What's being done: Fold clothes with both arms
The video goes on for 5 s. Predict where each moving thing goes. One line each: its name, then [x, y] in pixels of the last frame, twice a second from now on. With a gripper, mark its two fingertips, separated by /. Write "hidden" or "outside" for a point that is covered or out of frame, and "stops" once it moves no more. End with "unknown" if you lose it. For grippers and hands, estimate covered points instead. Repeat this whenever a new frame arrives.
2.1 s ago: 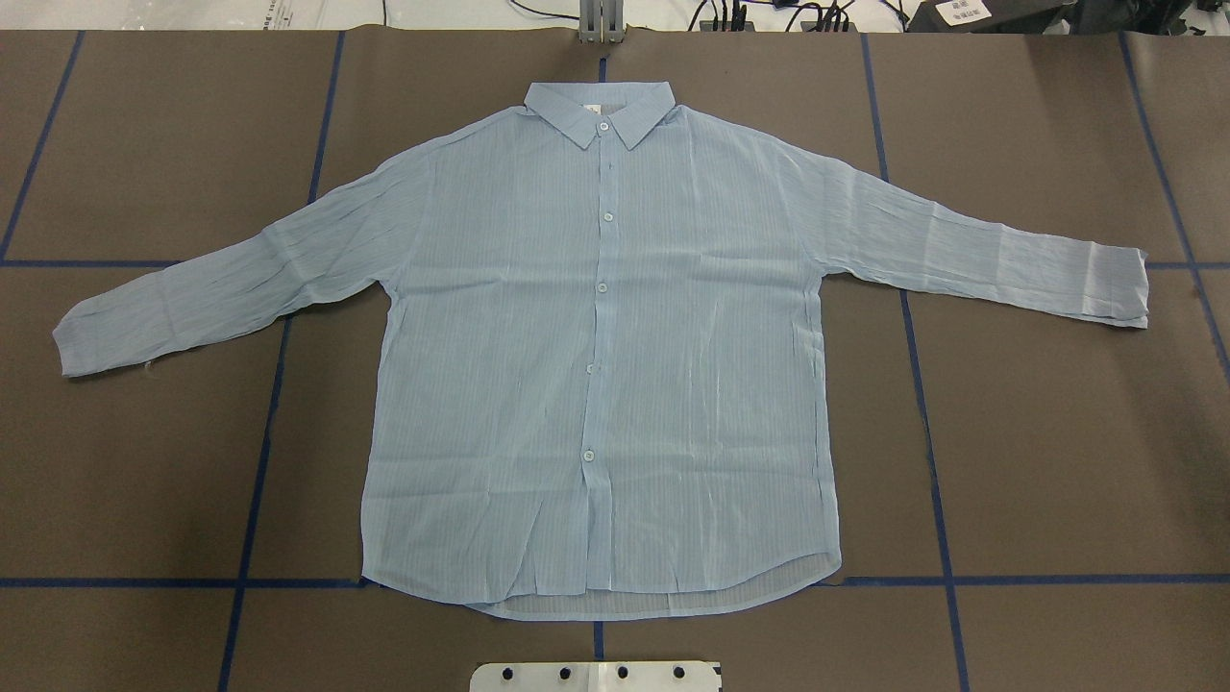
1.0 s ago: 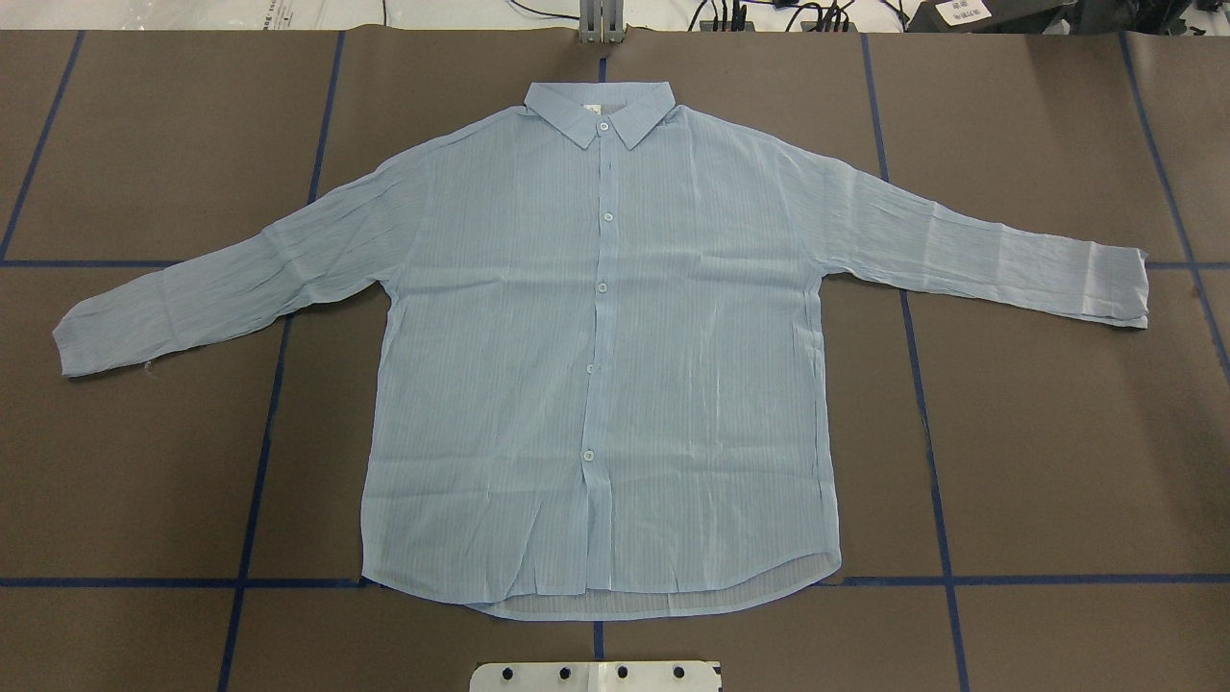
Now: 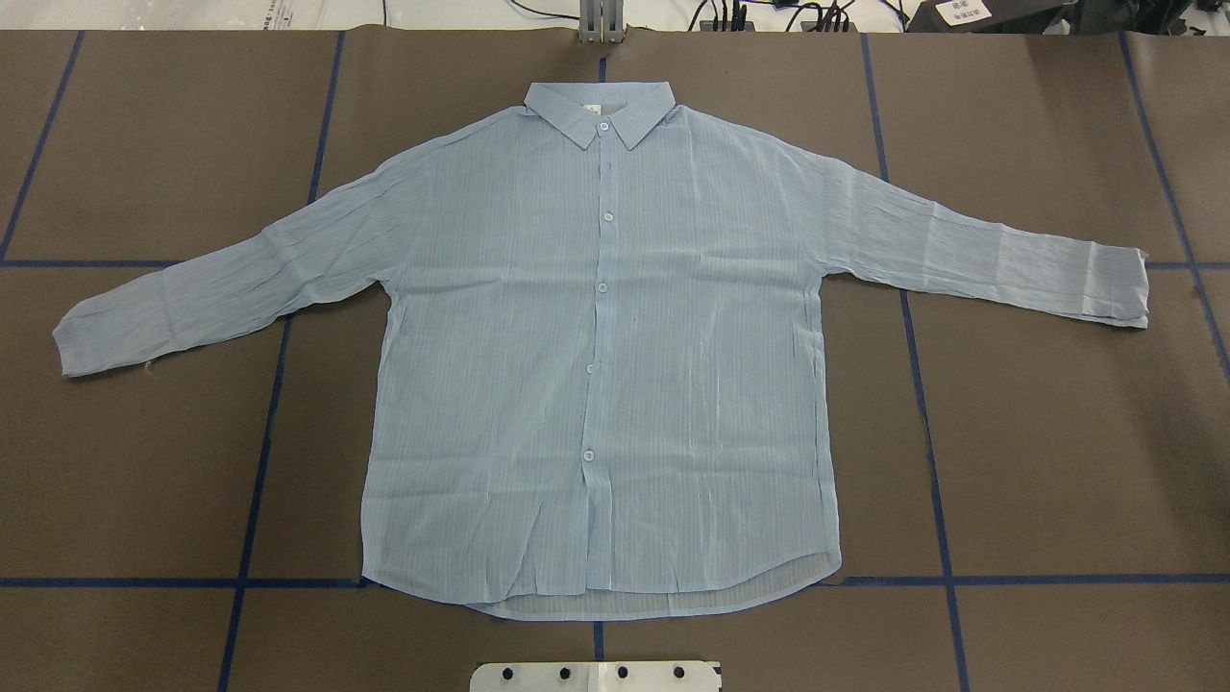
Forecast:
robot's right gripper: outside [1219, 263]/outside [1166, 271]/outside [1133, 272]/[1202, 281] [1117, 284]/[1176, 303] [1102, 302]/[1161, 320] [1106, 310]/[1156, 326] [1113, 316]/[1148, 328] [1122, 315]/[1125, 316] [1081, 280]/[1084, 281] [883, 254]/[886, 255]

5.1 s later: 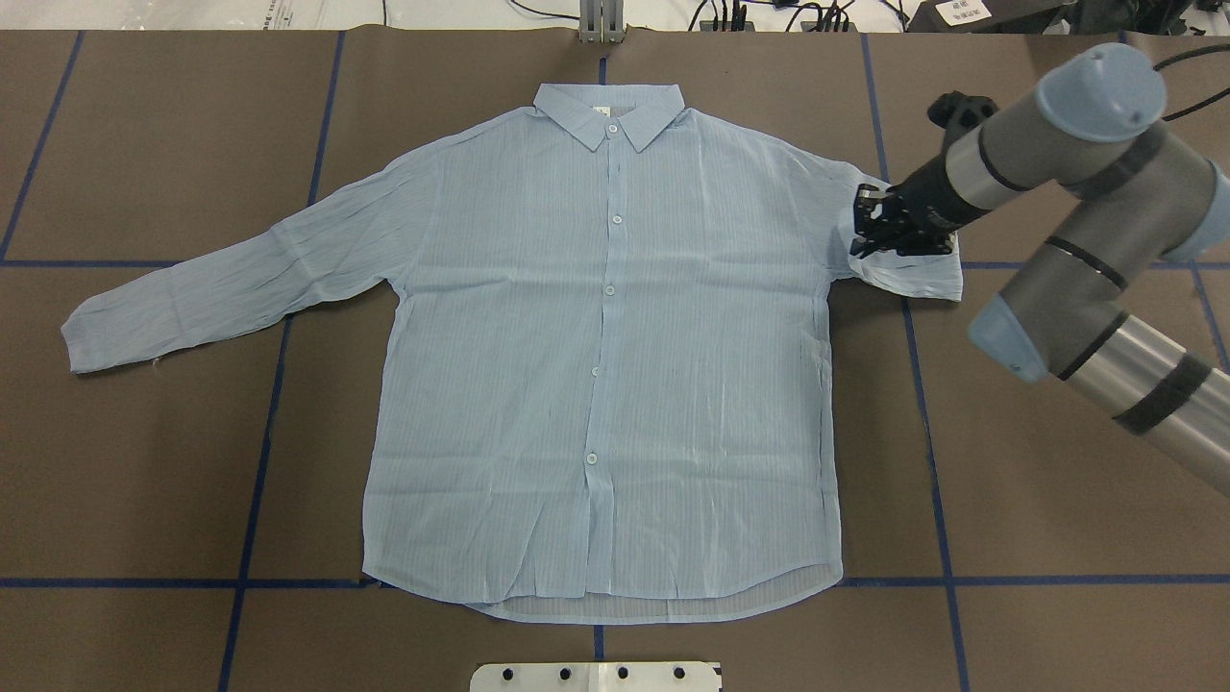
robot's left gripper: outside outside outside outside outside outside outside/[43, 305] [28, 311]/[85, 315] [46, 326]/[98, 330] [59, 334]/[94, 337] [107, 325]/[108, 326]
robot's right gripper: [847, 249]/[850, 250] [654, 223]/[657, 225] [582, 217]/[585, 218] [549, 216]/[559, 223] [499, 212]/[540, 238] [501, 191]/[563, 234] [607, 188]/[667, 232] [642, 191]/[702, 234] [650, 197]/[709, 239] [650, 196]/[709, 239] [659, 198]/[719, 241]

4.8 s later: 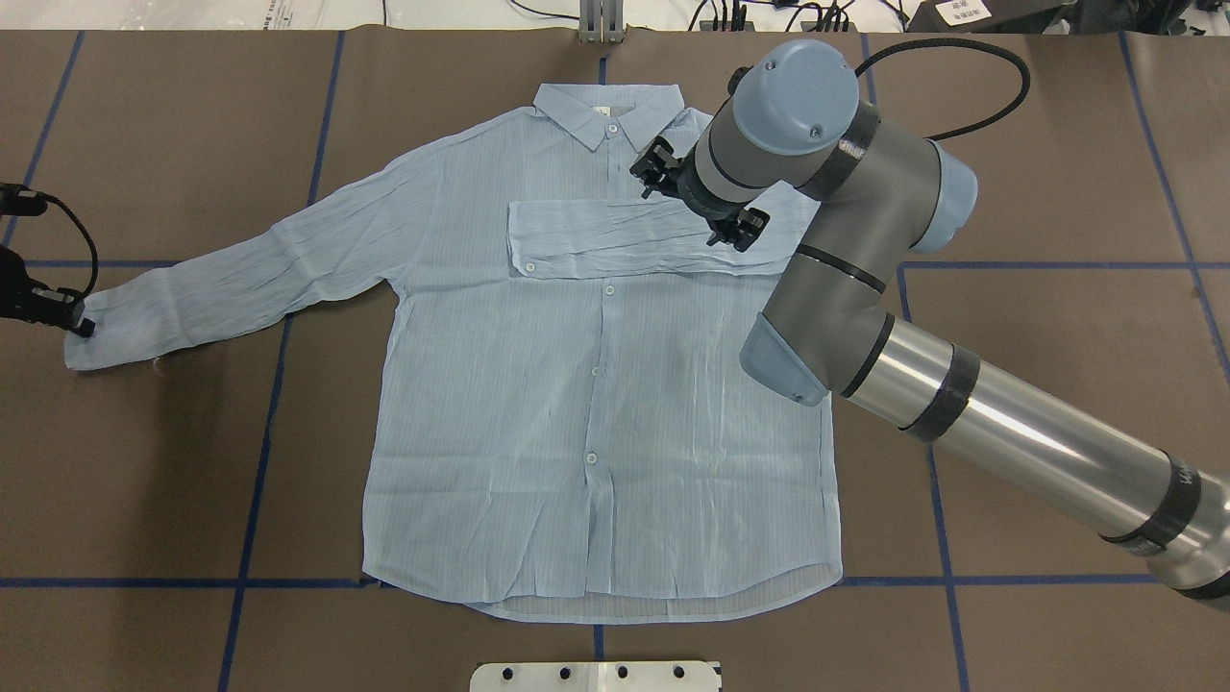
light blue button-up shirt: [559, 356] [568, 356] [586, 357] [607, 361] stops
robot's left gripper: [85, 331]/[93, 332] [162, 281]/[163, 281] [362, 239]/[363, 239] [588, 233]/[589, 232] [681, 258]/[685, 256] [673, 265]/[731, 235] [564, 273]/[629, 245] [472, 249]/[535, 232] stops
robot's right gripper: [651, 195]/[710, 238] [680, 196]/[740, 240] [758, 194]/[819, 234] [826, 196]/[889, 233] [843, 205]/[907, 241] [825, 223]/[889, 259] [760, 349]/[823, 388] [766, 487]/[829, 527] [793, 519]/[855, 559] [805, 536]/[852, 567] [813, 548]/[844, 568]

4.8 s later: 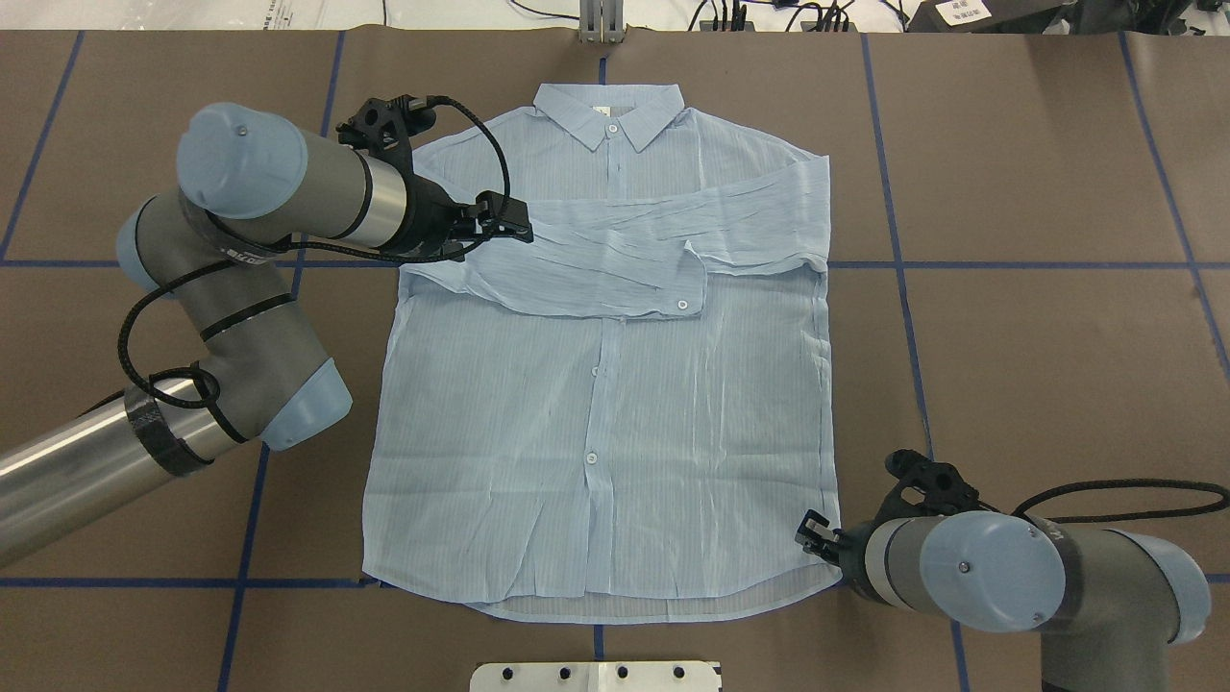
light blue button-up shirt: [607, 361] [608, 362] [609, 363] [609, 363] [609, 363] [609, 363] [612, 364] [618, 366] [623, 369] [621, 332] [616, 284]
robot's left gripper: [465, 251]/[527, 233] [466, 250]/[529, 233] [429, 296]/[493, 278] [348, 440]/[416, 427] [361, 537]/[426, 522] [373, 558]/[421, 547] [400, 556]/[401, 556] [407, 565]/[407, 565] [414, 565]/[414, 564] [400, 403]/[400, 403] [361, 244]/[361, 244]
robot's right gripper: [808, 544]/[847, 569] [830, 559]/[830, 559] [843, 551]/[843, 551] [849, 538]/[849, 538] [849, 536]/[849, 536] [845, 535]/[845, 536] [844, 535]/[844, 536] [845, 534]/[845, 534] [873, 532]/[873, 532] [902, 441]/[902, 441] [881, 330]/[881, 331]

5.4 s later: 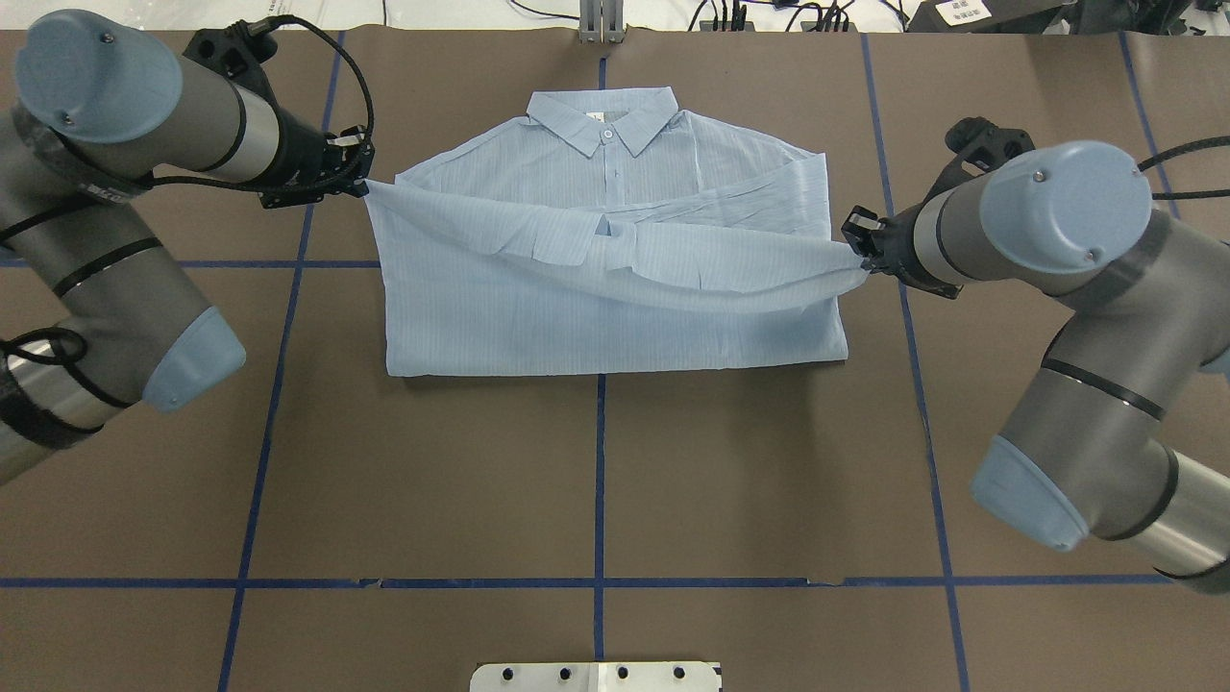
light blue button-up shirt: [613, 250] [615, 235] [615, 228] stops
robot's left gripper: [361, 188]/[361, 188] [392, 148]/[392, 148] [410, 127]/[410, 127] [405, 127]/[406, 127] [405, 130]/[406, 130] [405, 132]/[406, 131] [379, 134]/[423, 114] [364, 117]/[418, 91] [360, 118]/[415, 92] stops
robot's right gripper: [867, 263]/[868, 263] [841, 197]/[841, 197] [823, 177]/[823, 177] [822, 179]/[823, 179] [826, 180]/[826, 181] [827, 179]/[828, 180] [795, 154]/[843, 176] [819, 213]/[877, 247] [808, 285]/[862, 328] [802, 298]/[852, 339] [810, 312]/[833, 332]

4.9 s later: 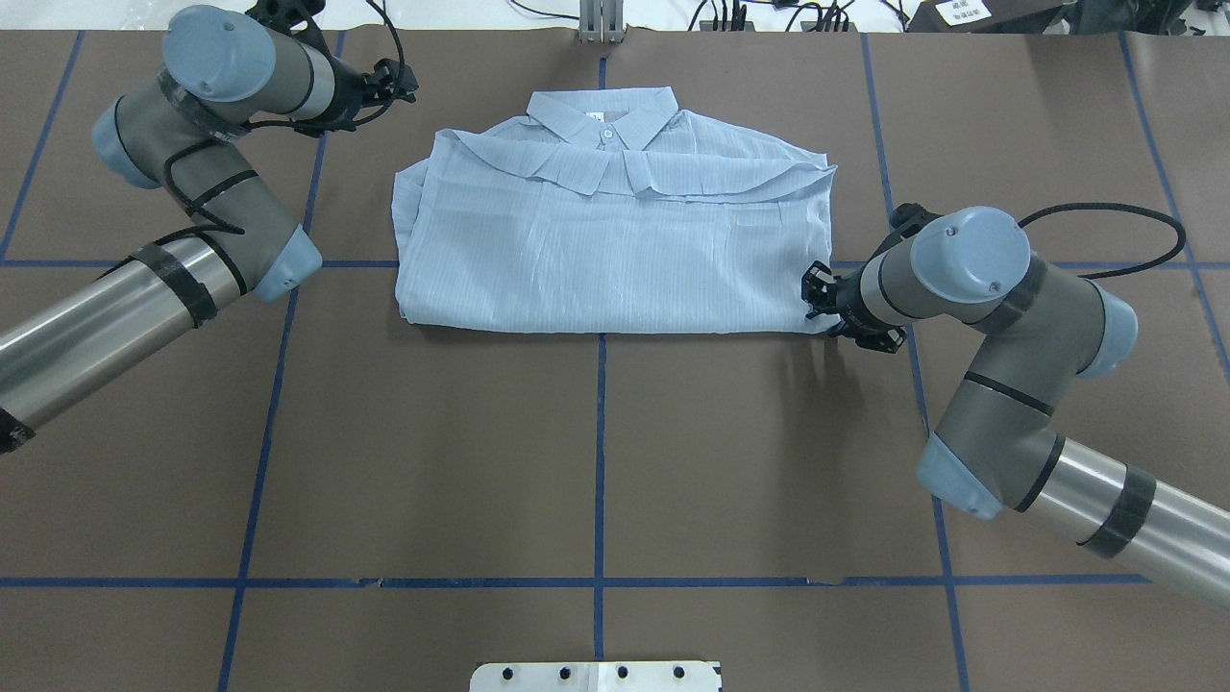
light blue button-up shirt: [613, 223] [613, 225] [648, 271] [709, 377] [734, 448] [734, 448] [735, 448] [729, 444] [677, 416] [638, 379] [599, 343]
robot's left gripper: [354, 123]/[408, 97] [353, 122]/[408, 96] [363, 113]/[418, 86] [375, 117]/[430, 88] [375, 170]/[430, 133] [426, 302]/[479, 259] [470, 378]/[520, 343] [488, 361]/[510, 347] [445, 256]/[446, 256] [439, 114]/[439, 114] [450, 73]/[452, 72]
robot's right gripper: [808, 310]/[837, 334] [815, 327]/[816, 327] [860, 398]/[860, 398] [866, 579]/[867, 579] outside [827, 488]/[893, 548] [841, 325]/[899, 380] [844, 312]/[901, 366] [845, 308]/[901, 362] [843, 307]/[899, 362] [827, 299]/[883, 353]

